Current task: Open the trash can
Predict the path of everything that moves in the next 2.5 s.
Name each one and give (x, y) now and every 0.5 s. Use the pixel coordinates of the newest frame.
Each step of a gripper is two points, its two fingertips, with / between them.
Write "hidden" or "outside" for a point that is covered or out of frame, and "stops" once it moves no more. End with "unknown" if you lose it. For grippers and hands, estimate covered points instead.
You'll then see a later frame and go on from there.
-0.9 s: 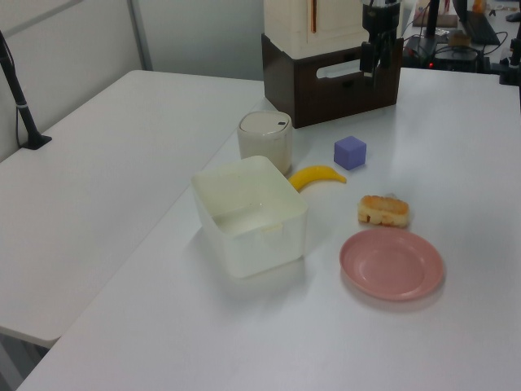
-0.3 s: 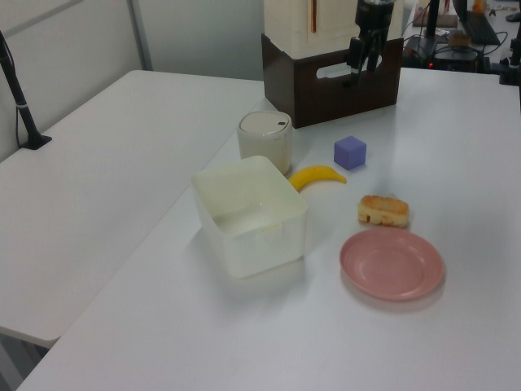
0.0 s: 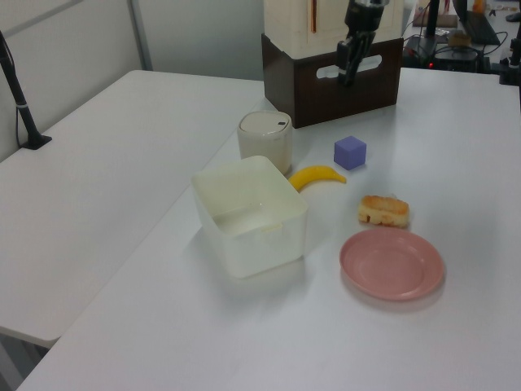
gripper: (351, 76)/(341, 82) (315, 90)/(308, 93) (287, 113)/(282, 115) (278, 111)/(274, 113) (278, 114)/(274, 116) (276, 121)/(273, 123)

